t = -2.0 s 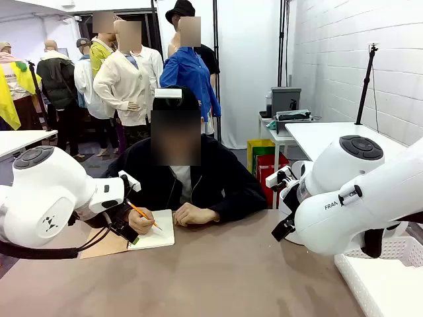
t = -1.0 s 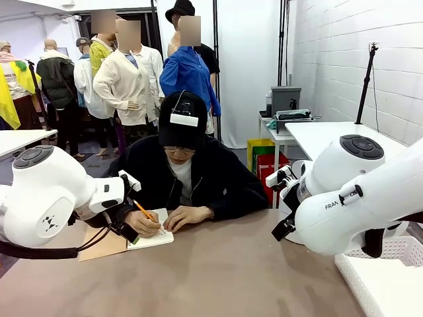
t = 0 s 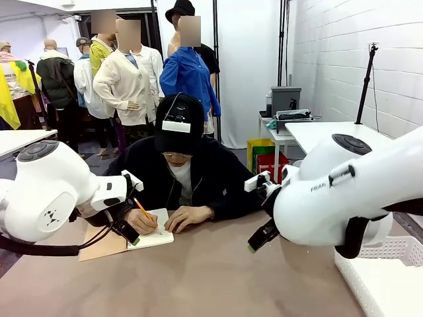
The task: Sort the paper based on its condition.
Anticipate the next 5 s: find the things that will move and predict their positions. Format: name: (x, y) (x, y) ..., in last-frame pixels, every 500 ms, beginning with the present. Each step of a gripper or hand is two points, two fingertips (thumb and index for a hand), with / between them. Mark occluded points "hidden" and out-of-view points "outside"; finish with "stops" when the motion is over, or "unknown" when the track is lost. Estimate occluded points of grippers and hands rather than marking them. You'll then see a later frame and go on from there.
spiral notebook with brown cover: (127, 233) (127, 233) (127, 233) (127, 233) (127, 233) (127, 233) (130, 233) (144, 234) stops
orange pencil: (147, 215) (145, 214) (141, 215) (137, 215) (134, 215) (130, 217) (121, 228) (131, 234) (133, 238) stops
white notebook sheet: (149, 228) (149, 228) (149, 228) (149, 228) (149, 228) (149, 228) (153, 230) (165, 234) (165, 233) (164, 231) (162, 227)
hand on the left: (155, 220)/(157, 227) (153, 221)/(153, 228) (148, 220)/(146, 228) (143, 221)/(140, 230) (140, 221)/(137, 229) (136, 222)/(132, 232) (127, 232)/(121, 248) (134, 240)/(125, 252) (136, 242)/(127, 249) (139, 242)/(133, 249) (139, 243)/(134, 250)
hand on the right: (165, 226)/(169, 231) (165, 226)/(169, 231) (165, 226)/(169, 231) (165, 226)/(169, 231) (165, 226)/(169, 231) (165, 226)/(168, 231) (166, 227)/(168, 235) (171, 231)/(171, 246) (157, 237)/(163, 250) (163, 233)/(166, 237) (167, 222)/(168, 228)
robot's left gripper: (139, 244)/(120, 230) (135, 232)/(116, 221) (117, 209)/(99, 199) (113, 202)/(96, 191) (113, 202)/(96, 192) (113, 193)/(95, 183) (102, 161)/(82, 154) (95, 147)/(75, 140) stops
robot's right gripper: (273, 236)/(251, 251) (285, 226)/(266, 240) (283, 186)/(265, 200) (278, 165)/(260, 179) (279, 167)/(261, 181) (277, 161)/(258, 175) (279, 136)/(260, 148) (279, 116)/(259, 127) (281, 111)/(261, 121) stops

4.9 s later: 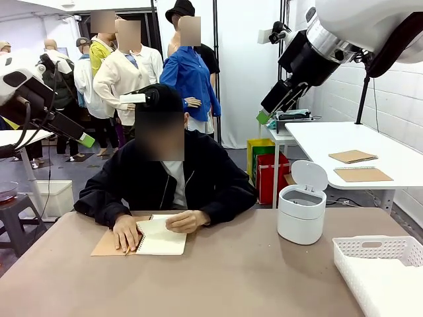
white notebook sheet: (163, 228) (159, 219) (161, 216) (178, 202) (200, 223) (201, 221) (184, 214) (141, 202) (192, 221) (218, 192) (223, 196)
hand on the left: (139, 243)/(133, 250) (139, 243)/(134, 250) (142, 234)/(135, 250) (143, 231)/(134, 249) (142, 232)/(133, 243) (140, 231)/(133, 242) (141, 218)/(137, 231) (137, 199)/(139, 207) (143, 211)/(138, 213) (128, 221)/(135, 229) (130, 222)/(138, 230)
hand on the right: (167, 222)/(168, 228) (167, 224)/(171, 227) (173, 222)/(177, 224) (185, 212)/(192, 216) (204, 223)/(206, 228) (207, 220)/(201, 228) (197, 211)/(191, 221) (165, 186)/(159, 206) (207, 209)/(202, 225) (216, 191)/(212, 198) (219, 198)/(214, 206)

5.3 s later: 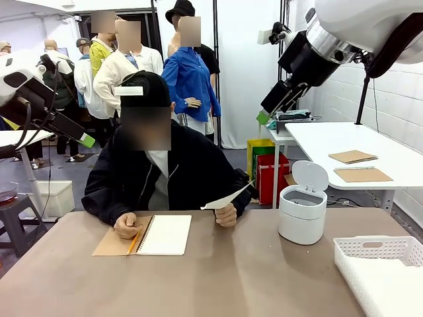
white notebook sheet: (227, 198) (226, 197) (229, 199) (231, 200) (232, 200) (233, 201) stops
robot's right gripper: (281, 111)/(260, 121) (281, 111)/(260, 121) (284, 138)/(261, 143) (282, 181)/(254, 178) (278, 183)/(249, 178) (268, 198)/(240, 183) (260, 205)/(235, 184) (258, 216)/(235, 192) (255, 217)/(233, 191) (250, 214)/(235, 197) (243, 209)/(240, 205)

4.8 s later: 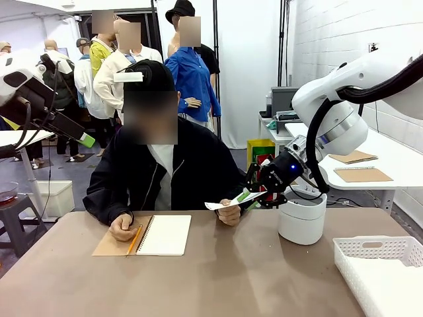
spiral notebook with brown cover: (145, 234) (145, 234) (145, 234) (145, 234) (140, 235) (120, 236) stops
orange pencil: (134, 240) (134, 240) (134, 240) (133, 240) (128, 236) (126, 216) (139, 221) stops
white notebook sheet: (235, 201) (237, 204) (239, 203) (259, 184) (301, 179) (362, 183) (408, 215) (422, 228) (411, 232) (399, 237) (391, 243)
white notebook sheet: (166, 234) (166, 234) (166, 234) (166, 234) (161, 234) (143, 233) stops
hand on the left: (126, 226)/(135, 230) (126, 226)/(135, 230) (126, 226)/(135, 230) (128, 228)/(132, 235) (136, 231)/(129, 242) (133, 209)/(131, 221) (145, 222)/(148, 230) stops
hand on the right: (223, 200)/(219, 209) (223, 201)/(220, 214) (223, 201)/(220, 213) (212, 210)/(215, 217) (183, 228)/(178, 244) (164, 225)/(157, 243) (164, 234)/(161, 246) stops
robot's right gripper: (246, 211)/(238, 202) (242, 206)/(241, 206) (243, 200)/(242, 200) (255, 176)/(255, 175) (301, 170)/(300, 170) (363, 177)/(363, 177) outside outside outside (420, 233)/(420, 233) (407, 248)/(406, 248)

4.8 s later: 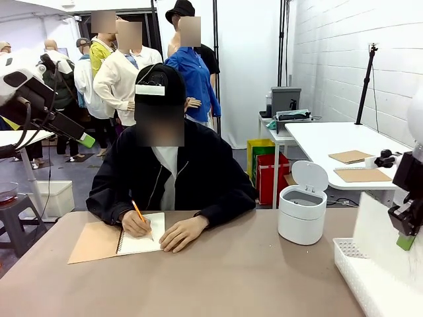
orange pencil: (142, 220) (137, 220) (133, 221) (133, 221) (134, 221) (132, 221) (129, 221) stops
white notebook sheet: (391, 240) (390, 249) (390, 257) (392, 263) (389, 267) (390, 272) (391, 272) (392, 280) (391, 287) stops
hand on the left: (147, 222)/(149, 230) (143, 223)/(143, 231) (139, 223)/(139, 232) (139, 223)/(138, 232) (140, 223)/(140, 231) (139, 223)/(138, 232) (136, 223)/(133, 232) (134, 224)/(131, 232) stops
robot's right gripper: (406, 247)/(406, 247) (412, 253)/(412, 253) (413, 267)/(413, 267) (411, 269)/(411, 269) (411, 275)/(411, 276) (419, 283)/(412, 284) outside outside outside outside (404, 211)/(375, 219)

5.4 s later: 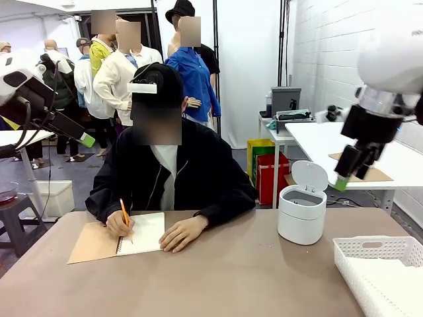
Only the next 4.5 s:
spiral notebook with brown cover: (120, 236) (120, 236) (120, 236) (120, 236) (130, 235) (137, 233) stops
orange pencil: (126, 220) (126, 221) (121, 221) (112, 220) (122, 228) (129, 234) stops
white notebook sheet: (143, 233) (143, 233) (143, 233) (143, 233) (152, 232) (159, 232) (158, 230) (158, 228) stops
hand on the left: (133, 223)/(130, 231) (132, 224)/(129, 232) (127, 223)/(123, 230) (118, 221)/(114, 228) (125, 232)/(117, 240) (130, 241)/(121, 249) (134, 235)/(127, 246) (136, 231)/(129, 246) stops
hand on the right: (164, 234)/(161, 247) (164, 234)/(161, 247) (164, 234)/(161, 247) (164, 234)/(161, 247) (156, 235)/(155, 249) (150, 237)/(151, 249) (156, 235)/(158, 242) (165, 228)/(166, 234) (168, 220)/(172, 226) (168, 213)/(176, 218)
robot's right gripper: (358, 178)/(338, 188) (299, 146)/(281, 154) (268, 125)/(246, 129) (248, 124)/(226, 129) stops

